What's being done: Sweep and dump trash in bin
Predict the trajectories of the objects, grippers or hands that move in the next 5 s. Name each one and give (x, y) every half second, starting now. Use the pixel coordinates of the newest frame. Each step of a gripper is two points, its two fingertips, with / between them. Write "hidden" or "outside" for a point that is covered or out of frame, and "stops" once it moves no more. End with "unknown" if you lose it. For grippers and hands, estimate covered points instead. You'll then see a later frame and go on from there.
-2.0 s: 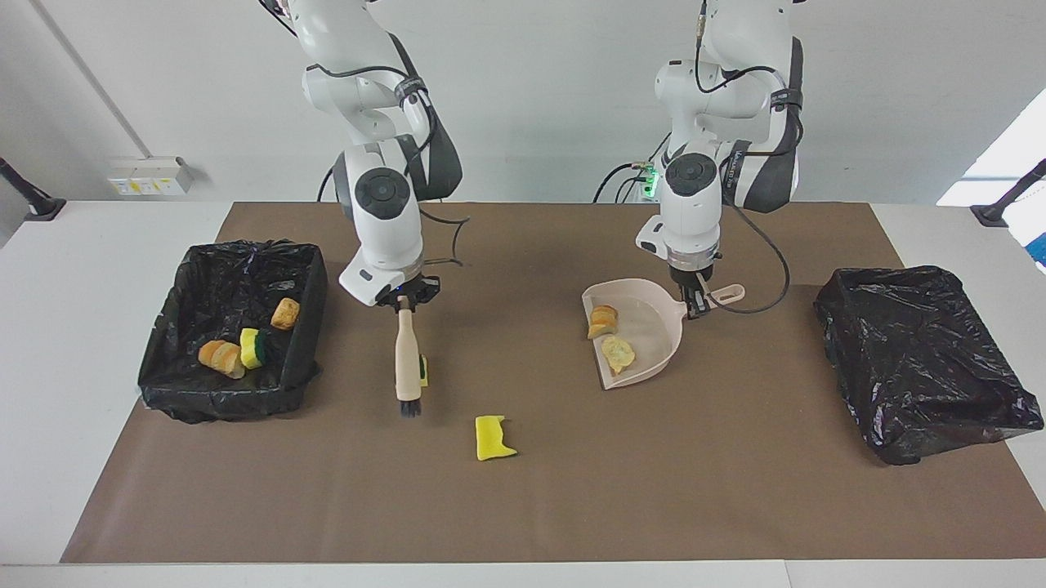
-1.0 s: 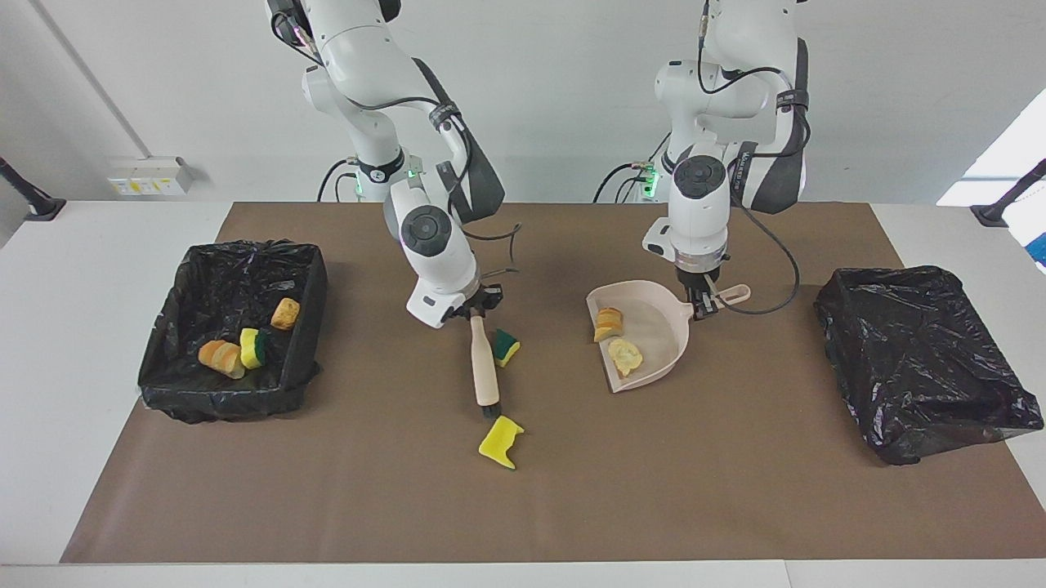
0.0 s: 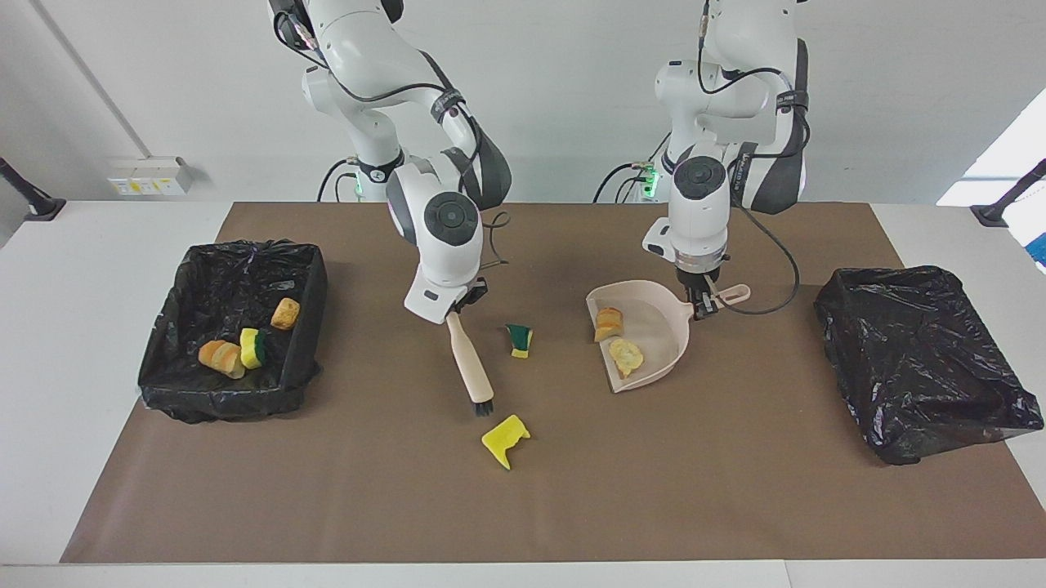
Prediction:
beige hand brush: (471, 363) (454, 398) (475, 415) (527, 381) (543, 349) (501, 323) (504, 314) (524, 308) (572, 308) (606, 298) (608, 287)
yellow sponge piece: (505, 439) (505, 439) (515, 434) (564, 392) (583, 365) (580, 366) (580, 366) (593, 362) (624, 353) (648, 347) (656, 346)
green and yellow sponge: (518, 340) (518, 340) (518, 340) (518, 340) (514, 328) (519, 334) (526, 335) (549, 337) (597, 340) (626, 336) (623, 334)
golden croissant piece: (608, 322) (608, 322) (608, 322) (608, 322) (609, 322) (611, 322) (611, 322) (614, 320) (619, 316) (624, 314) (628, 313)
pale bread piece: (624, 354) (624, 354) (624, 354) (626, 354) (629, 354) (629, 354) (629, 354) (635, 350) (650, 340) (655, 331) (653, 327)
robot's right gripper: (432, 331)/(444, 327) (423, 375)/(435, 371) (445, 368)/(457, 364) (491, 338)/(502, 332) (501, 296)/(511, 290) (469, 264)/(481, 264) (486, 262)/(497, 262) (524, 266)/(535, 266) (552, 277)/(563, 275) (602, 252)/(613, 248) (587, 241)/(599, 238)

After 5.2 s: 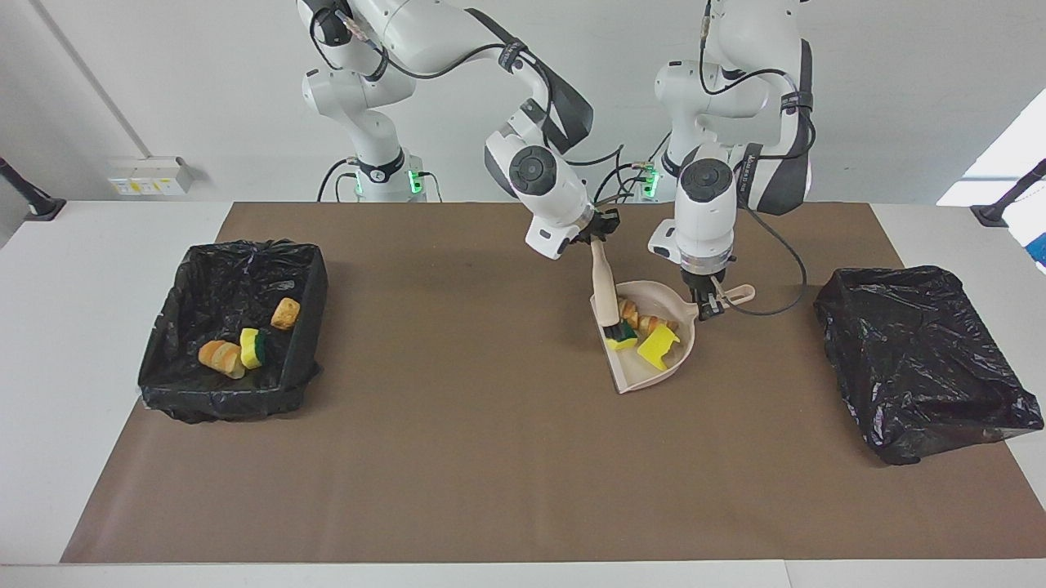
beige hand brush: (605, 286) (562, 274) (561, 251) (566, 243) stops
beige dustpan: (647, 332) (679, 331) (777, 325) (900, 303) (966, 308) (985, 326) (1006, 314) (1004, 301) (906, 337) (767, 380) (681, 400)
yellow sponge piece: (657, 346) (683, 347) (790, 339) (920, 319) (977, 326) (977, 347) (947, 356) (945, 366) stops
green and yellow sponge: (619, 335) (643, 336) (744, 329) (869, 308) (930, 316) (939, 339) (902, 354) stops
golden croissant piece: (629, 312) (648, 306) (736, 298) (852, 277) (913, 282) (924, 303) (873, 317) stops
pale bread piece: (654, 327) (679, 326) (770, 318) (894, 296) (957, 301) (969, 321) (920, 334) stops
robot's left gripper: (700, 305)/(707, 317) (723, 310)/(728, 323) (843, 298)/(853, 311) (994, 266)/(1008, 279) outside outside outside outside (962, 293)/(975, 308) (790, 333)/(805, 345) (671, 338)/(688, 343)
robot's right gripper: (586, 241)/(597, 239) (551, 229)/(563, 228) (549, 208)/(560, 207) (557, 207)/(568, 207) (552, 203)/(568, 203) (534, 200)/(576, 201) (477, 217)/(525, 212) (412, 235)/(463, 226) (370, 245)/(423, 237) (272, 253)/(328, 245) (228, 245)/(287, 238)

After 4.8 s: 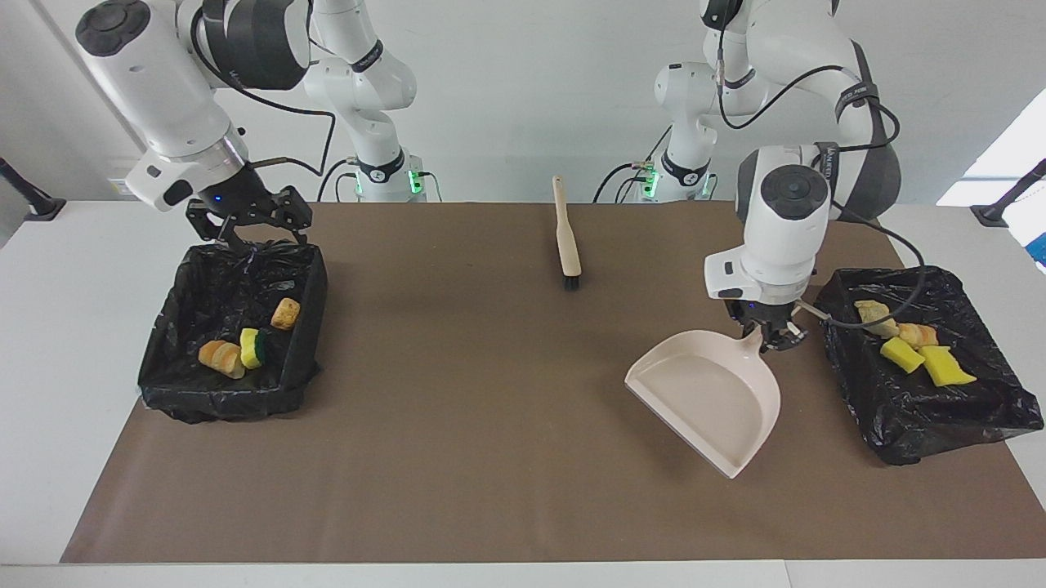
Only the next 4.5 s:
beige dustpan: (709, 395) (642, 406) (605, 402) (588, 410) stops
robot's left gripper: (712, 337)/(728, 346) (621, 343)/(638, 343) (579, 344)/(596, 344) (575, 352)/(591, 352) (566, 349)/(606, 348) (630, 331)/(679, 330) (741, 262)/(796, 267) (813, 195)/(875, 200) (817, 185)/(880, 191) (816, 184)/(878, 190)
robot's right gripper: (233, 250)/(292, 243) (225, 229)/(285, 225) (242, 220)/(301, 216) stops

